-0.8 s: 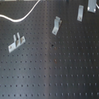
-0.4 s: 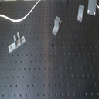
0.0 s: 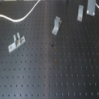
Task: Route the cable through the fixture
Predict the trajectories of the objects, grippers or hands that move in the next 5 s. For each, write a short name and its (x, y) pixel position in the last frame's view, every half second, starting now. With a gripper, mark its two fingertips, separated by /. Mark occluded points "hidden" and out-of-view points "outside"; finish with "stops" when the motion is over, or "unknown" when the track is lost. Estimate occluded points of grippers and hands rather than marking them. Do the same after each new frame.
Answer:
white cable: (27, 15) (29, 14) (33, 9) (36, 5) (38, 2) (38, 2) (39, 1) (39, 1) stops
robot gripper: outside (88, 2)/(90, 1) (81, 3)/(83, 2) outside outside outside (86, 0)/(87, 0) outside outside (83, 1)/(84, 0) (82, 1)/(84, 0)

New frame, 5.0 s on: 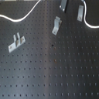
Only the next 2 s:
robot gripper: (82, 1)/(84, 0) (81, 2)/(83, 2) (79, 3)/(81, 2) (77, 4)/(79, 3) (74, 5)/(76, 4)

